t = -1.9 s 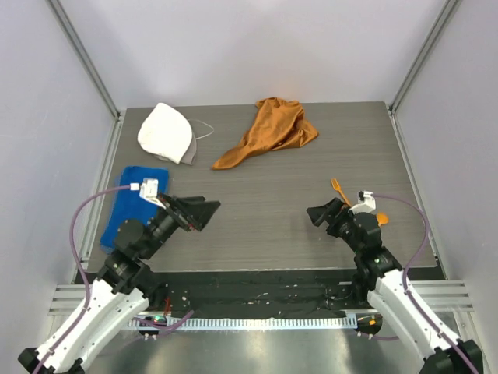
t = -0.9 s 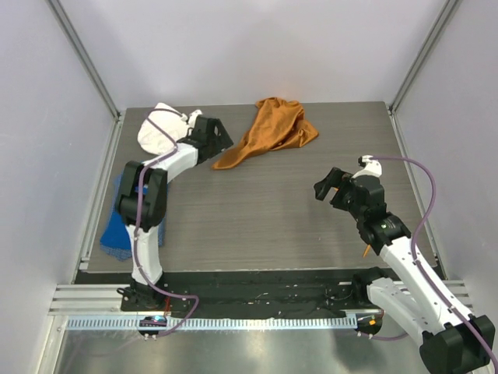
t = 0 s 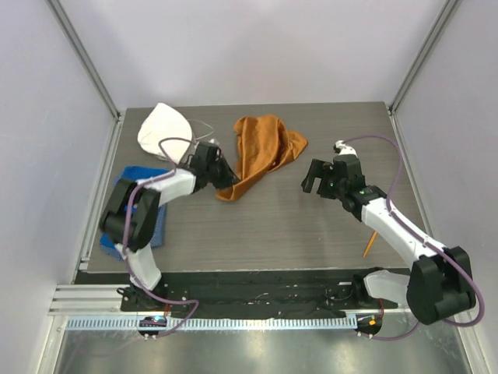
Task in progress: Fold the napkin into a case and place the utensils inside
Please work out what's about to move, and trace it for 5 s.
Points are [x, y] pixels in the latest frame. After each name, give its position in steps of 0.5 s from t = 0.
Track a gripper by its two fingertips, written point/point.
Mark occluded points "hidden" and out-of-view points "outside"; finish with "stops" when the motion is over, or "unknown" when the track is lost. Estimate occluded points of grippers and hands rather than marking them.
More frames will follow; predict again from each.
orange satin napkin: [262, 152] [259, 183] [257, 198] [256, 197] [255, 195] [248, 190] [235, 202] [235, 199] stops
robot's left gripper: [241, 182]/[241, 182] [230, 201]/[249, 193] [211, 192]/[230, 181] [220, 189]/[225, 186] [218, 174]/[218, 174] [193, 144]/[193, 144] [195, 139]/[195, 139] [199, 155]/[200, 154] [186, 158]/[201, 148] [210, 212]/[216, 208] [210, 216]/[215, 213]
robot's right gripper: [303, 184]/[327, 189] [286, 188]/[306, 191] [268, 215]/[289, 212] [273, 237]/[291, 232] [284, 229]/[284, 229] [306, 178]/[306, 177] [310, 164]/[310, 164] [283, 150]/[294, 148] [266, 172]/[289, 166] [252, 211]/[261, 207] [251, 217]/[258, 214]

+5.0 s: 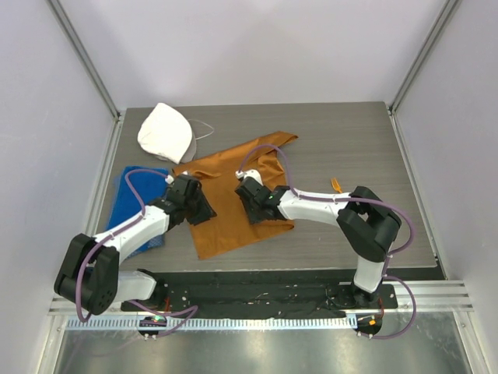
orange satin napkin: [236, 196] [236, 196] [244, 197] [250, 199] [252, 199] [255, 200] [260, 203] stops
robot's left gripper: [209, 217]/[215, 214] [204, 219]/[211, 215] [202, 220]/[209, 216] [210, 218]/[221, 212] [223, 223]/[234, 218] [218, 222]/[229, 217] [202, 211]/[213, 208] [191, 241]/[205, 236] [202, 258]/[211, 254] [206, 263]/[213, 259] [208, 259]/[208, 259]
robot's right gripper: [252, 218]/[258, 215] [255, 220]/[259, 218] [270, 213]/[271, 213] [279, 213]/[281, 212] [281, 216]/[284, 216] [288, 214]/[288, 214] [330, 209]/[330, 209] [326, 213]/[326, 213] stops

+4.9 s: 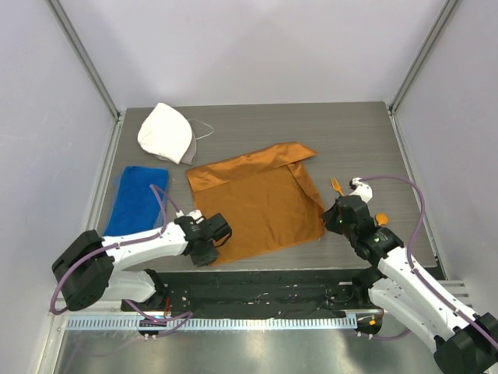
orange satin napkin: [256, 203] [272, 198] [274, 212] [263, 218] [260, 215] [263, 206] [267, 209] [267, 211] [268, 214] [268, 214] [264, 199]
robot's left gripper: [207, 262]/[210, 260] [212, 193]/[212, 193] [138, 154]/[138, 154] [184, 113]/[184, 113] [196, 148]/[196, 148] [200, 145]/[200, 145] [197, 168]/[197, 168] [199, 191]/[199, 191] [197, 199]/[197, 199] [203, 214]/[203, 214] [196, 194]/[196, 194]
robot's right gripper: [324, 216]/[324, 216] [330, 183]/[330, 183] [402, 188]/[402, 188] [358, 133]/[358, 133] [314, 156]/[314, 156] [319, 135]/[319, 135] [319, 164]/[319, 164] [323, 182]/[323, 182] [328, 187]/[328, 187] [327, 211]/[327, 211] [321, 192]/[321, 192]

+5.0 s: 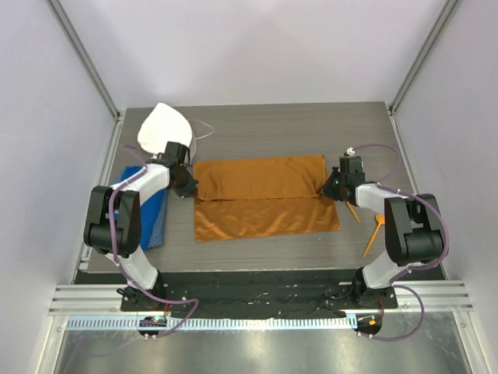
orange satin napkin: [264, 198] [264, 200] [266, 204] [268, 205] stops
robot's left gripper: [196, 194]/[196, 194] [193, 198]/[193, 198] [194, 225]/[194, 225] [196, 222]/[196, 222] [201, 237]/[201, 237] [199, 235]/[199, 235] [198, 235]/[198, 235] [192, 231]/[198, 226] [197, 233]/[199, 231] [200, 207]/[202, 205] [206, 207]/[208, 206]
robot's right gripper: [321, 192]/[321, 192] [331, 190]/[331, 190] [336, 217]/[336, 217] [341, 219]/[341, 219] [343, 225]/[343, 225] [344, 224]/[344, 224] [343, 226]/[345, 228] [338, 220]/[348, 229] [337, 230]/[342, 234] [334, 198]/[344, 205] [326, 202]/[344, 210]

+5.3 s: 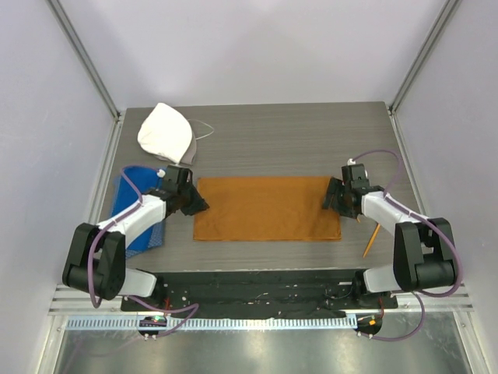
orange satin napkin: [267, 209] [266, 209] [262, 207] [265, 206] [266, 206] [266, 205] [266, 205] [262, 207] [257, 209] [252, 211] [249, 214]
robot's left gripper: [205, 207]/[207, 206] [206, 206]/[209, 204] [208, 205]/[211, 203] [210, 207]/[212, 205] [214, 208]/[216, 206] [211, 206]/[213, 204] [230, 214]/[231, 213] [226, 208]/[228, 207] [220, 214]/[221, 213] [218, 215]/[219, 214] [207, 203]/[209, 202]
robot's right gripper: [324, 207]/[341, 213] [326, 206]/[338, 209] [328, 203]/[329, 204] [330, 198]/[330, 198] [319, 189]/[319, 189] [282, 182]/[282, 182] [286, 179]/[286, 179] [287, 181]/[287, 181] [259, 190]/[259, 190] [240, 200]/[241, 200] [233, 206]/[234, 206]

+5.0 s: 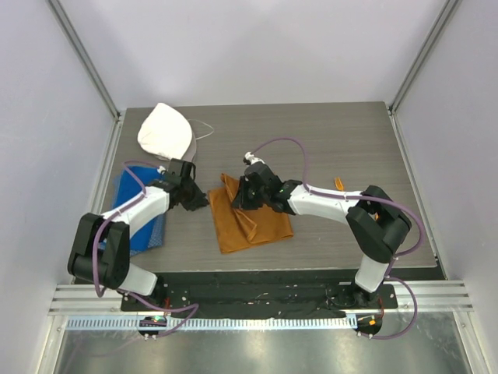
robot's left gripper: [207, 204]/[208, 203] [208, 205]/[209, 204] [207, 206]/[208, 205] [205, 209]/[207, 207] [202, 202]/[205, 199] [214, 209]/[217, 208] [211, 205]/[214, 203] [209, 192]/[212, 191] [210, 195]/[213, 193] [208, 207]/[216, 201] [205, 208]/[214, 204]
robot's right gripper: [234, 206]/[234, 206] [229, 210]/[229, 210] [227, 215]/[227, 215] [222, 219]/[223, 219] [212, 220]/[224, 219] [237, 236]/[241, 236] [278, 231]/[278, 231] [287, 233]/[288, 233] [299, 219]/[299, 219] [280, 213]/[285, 213] [279, 227]/[282, 227]

